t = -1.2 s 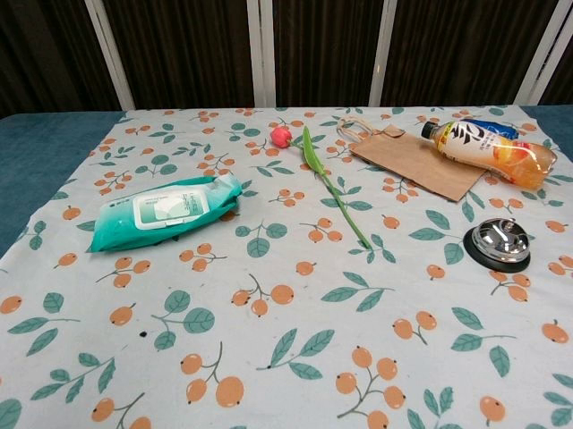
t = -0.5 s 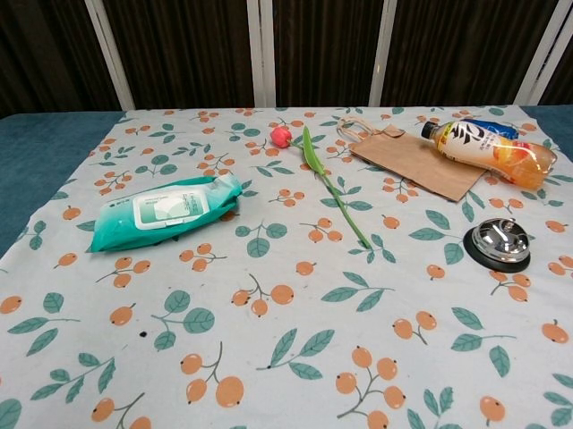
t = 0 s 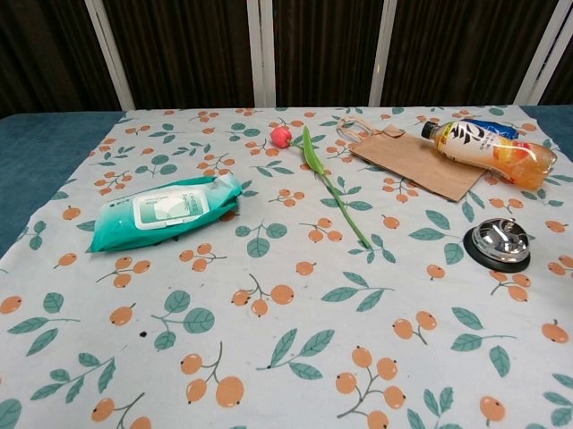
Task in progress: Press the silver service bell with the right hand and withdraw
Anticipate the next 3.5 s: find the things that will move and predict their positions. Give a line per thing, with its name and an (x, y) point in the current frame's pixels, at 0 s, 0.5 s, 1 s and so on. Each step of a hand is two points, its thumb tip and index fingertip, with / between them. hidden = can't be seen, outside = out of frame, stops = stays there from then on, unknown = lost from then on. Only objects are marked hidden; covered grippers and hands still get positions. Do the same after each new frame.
robot hand with orange fingertip: outside (525, 151)/(468, 125) (478, 182)/(417, 161) (468, 205)/(414, 184) (469, 225)/(417, 201) (487, 191)/(428, 167) (571, 91)/(500, 61) outside

